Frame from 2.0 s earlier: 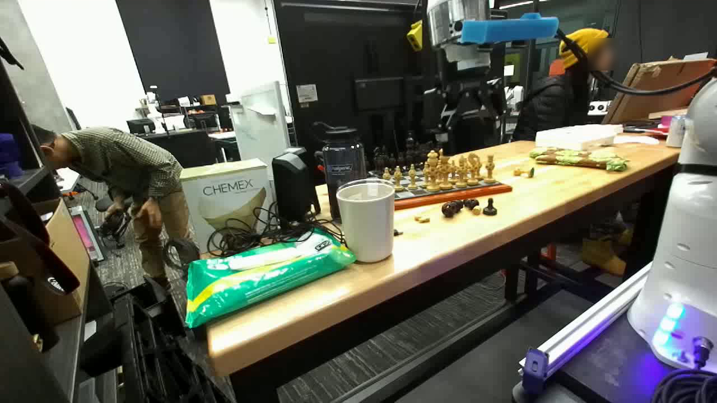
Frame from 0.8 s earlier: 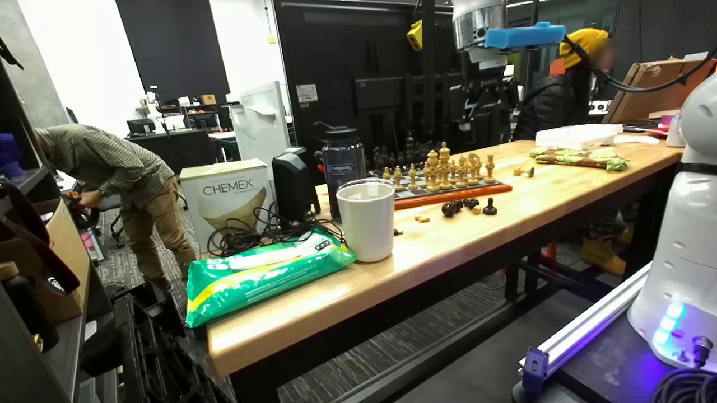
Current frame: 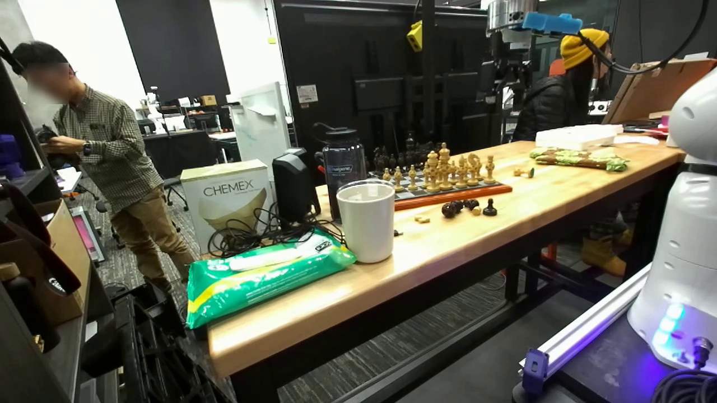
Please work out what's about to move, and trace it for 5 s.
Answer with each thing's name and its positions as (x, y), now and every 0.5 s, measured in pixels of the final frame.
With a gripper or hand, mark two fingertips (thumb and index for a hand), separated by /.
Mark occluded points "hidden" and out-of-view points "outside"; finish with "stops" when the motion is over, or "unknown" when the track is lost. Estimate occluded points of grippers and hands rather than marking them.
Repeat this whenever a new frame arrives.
standing person's left hand: (48, 139)/(39, 144) (46, 133)/(36, 137) (47, 131)/(37, 135) (48, 129)/(39, 134) (55, 126)/(47, 133) (60, 123)/(52, 131) (62, 123)/(54, 131) (62, 126)/(55, 133) (77, 169)/(76, 182) (104, 226)/(102, 234) (108, 283)/(109, 291)
gripper: (516, 113)/(493, 117) (516, 114)/(494, 118) (526, 122)/(507, 125) (526, 129)/(511, 133) (522, 130)/(507, 134) (525, 148)/(511, 152) (523, 162)/(510, 165) (522, 167)/(509, 170) stops

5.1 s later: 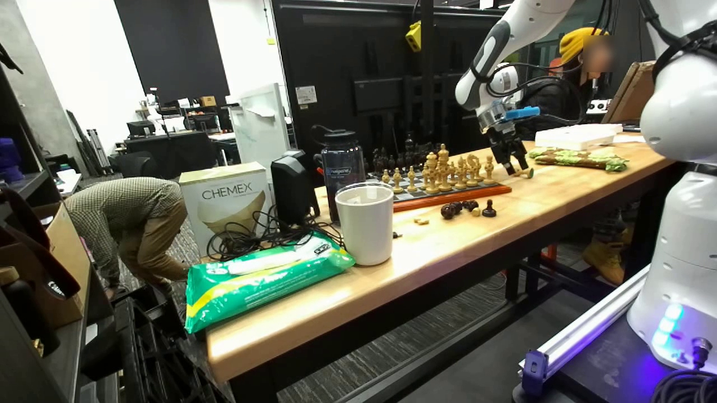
light wooden chess piece: (524, 172) (525, 172) (520, 166) (502, 156) (500, 159) (484, 147) (492, 147) (506, 160) (507, 166) stops
standing person's left hand: (109, 291)/(110, 299) (110, 292)/(111, 300) (85, 238)/(81, 245) (80, 227)/(75, 233) (85, 227)/(81, 236) (92, 240)/(88, 246) outside outside (98, 262)/(93, 266) stops
gripper: (526, 169)/(514, 174) (524, 172)/(520, 175) (518, 166)/(514, 168) (499, 154)/(496, 157) (497, 154)/(493, 157) (477, 144)/(473, 147) (493, 142)/(488, 145) (508, 159)/(503, 162) (501, 161)/(497, 164) (503, 166)/(498, 169) (503, 165)/(495, 171)

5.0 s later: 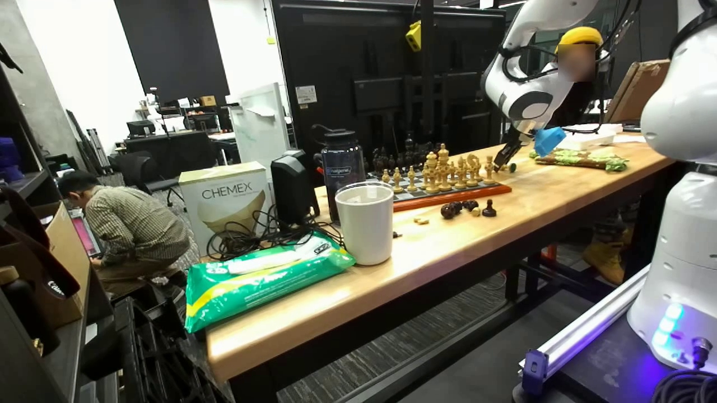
standing person's left hand: (95, 260)/(91, 264) (73, 200)/(67, 204) (90, 212)/(83, 218) (109, 229)/(103, 236) (90, 198)/(82, 203) (60, 154)/(52, 157) (32, 111)/(23, 111) (10, 74)/(2, 66) outside outside outside
gripper: (503, 165)/(495, 171) (513, 160)/(499, 173) (519, 155)/(506, 168) (520, 127)/(507, 138) (521, 123)/(508, 131) (522, 123)/(509, 132) (523, 130)/(512, 137) (517, 140)/(507, 147) (515, 144)/(505, 150) (513, 148)/(502, 154) (512, 155)/(501, 161)

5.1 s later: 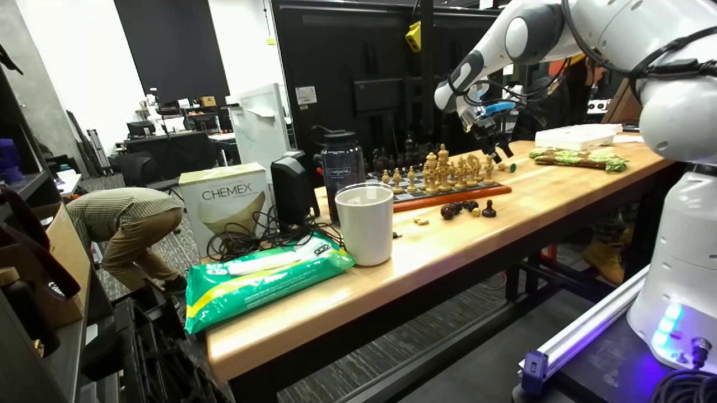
light wooden chess piece: (507, 168) (508, 168) (508, 166) (506, 162) (493, 143) (484, 136) (479, 138) (473, 143) (470, 144) (474, 149) (476, 154)
standing person's left hand: outside outside outside outside outside outside outside (176, 166)/(179, 172) (189, 145)/(195, 148) (180, 120)/(186, 118) (171, 112)/(175, 110)
standing person's right hand: outside outside outside outside (177, 173)/(181, 179) (189, 165)/(193, 170) (192, 155)/(197, 159) (191, 144)/(196, 147) (198, 136)/(205, 139) (185, 119)/(190, 122) (174, 110)/(180, 113)
seated person's right hand: outside outside outside outside outside (624, 115)/(628, 118) (634, 116)/(640, 118) outside (571, 112)/(567, 121) outside outside
gripper: (512, 156)/(501, 162) (513, 160)/(504, 165) (512, 163)/(509, 165) (510, 160)/(506, 162) (496, 140)/(494, 142) (485, 130)/(483, 134) (479, 130)/(477, 134) (476, 140)/(474, 144) (470, 139)/(468, 143) (477, 143)/(475, 147) (479, 148)/(477, 152)

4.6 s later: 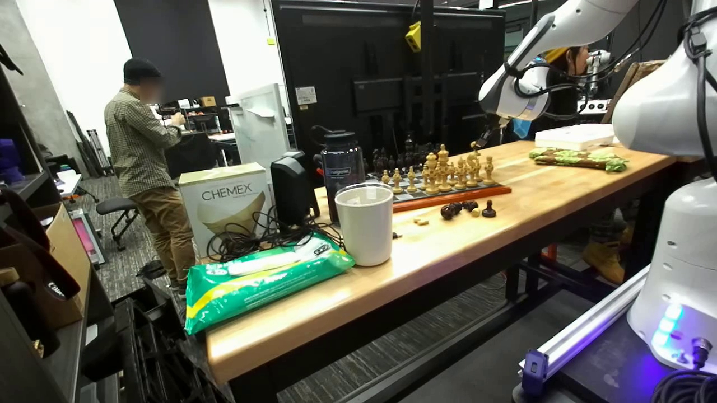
standing person's left hand: (175, 115)/(179, 113) (169, 111)/(174, 109) (179, 125)/(185, 127) (178, 146)/(184, 151) (188, 149)/(197, 154) (191, 120)/(199, 121) (186, 109)/(194, 109) (181, 108)/(189, 107) (186, 115)/(194, 114) (185, 119)/(192, 121) (185, 125)/(192, 125)
standing person's right hand: (179, 114)/(184, 118) (173, 109)/(178, 112) (188, 149)/(195, 153) (187, 159)/(194, 163) (194, 152)/(202, 158) (197, 120)/(204, 123) (192, 109)/(198, 112) (187, 107)/(193, 109) (197, 117)/(205, 120) (205, 133)/(212, 139) (200, 132)/(206, 138)
gripper: (478, 144)/(476, 148) (479, 149)/(477, 153) (478, 152)/(476, 156) (479, 147)/(474, 157) (481, 143)/(476, 156) (490, 130)/(486, 141) (491, 129)/(486, 135) (490, 129)/(483, 134) (484, 132)/(477, 137) (479, 137)/(472, 143) (478, 139)/(472, 145)

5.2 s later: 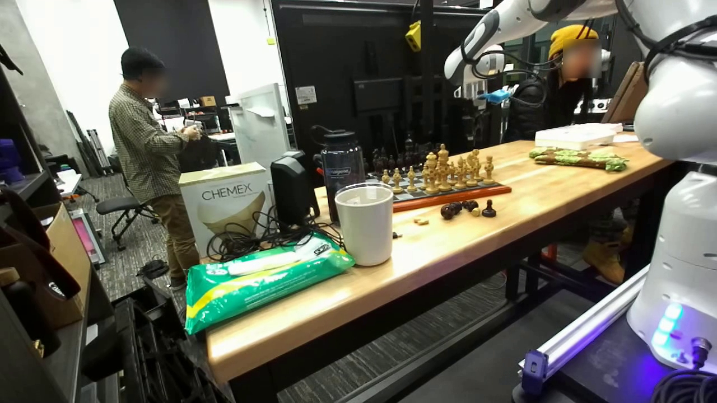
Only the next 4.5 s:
light wooden chess piece: (475, 160) (475, 160) (474, 159) (472, 152) (466, 132) (466, 114) (457, 113) (448, 119) (446, 122) (438, 128)
standing person's left hand: (186, 128)/(193, 127) (183, 124)/(191, 124) (181, 121)/(188, 121) (179, 118)/(187, 118) (177, 117)/(185, 116) (176, 116)/(184, 115) (176, 115)/(184, 114) (176, 115)/(184, 114) (176, 116)/(184, 115) (187, 142)/(195, 144)
standing person's right hand: (195, 128)/(201, 133) (192, 124)/(197, 129) (188, 121)/(194, 125) (186, 118)/(191, 121) (184, 115)/(191, 118) (183, 114)/(189, 117) (183, 114)/(188, 116) (183, 114)/(188, 116) (183, 115)/(188, 117) (202, 139)/(209, 143)
gripper: (479, 140)/(473, 146) (479, 146)/(473, 151) (478, 154)/(476, 156) (473, 149)/(471, 151) (467, 129)/(466, 131) (469, 110)/(470, 111) (457, 110)/(461, 110) (446, 119)/(452, 119) (445, 120)/(451, 119) (437, 127)/(443, 126)

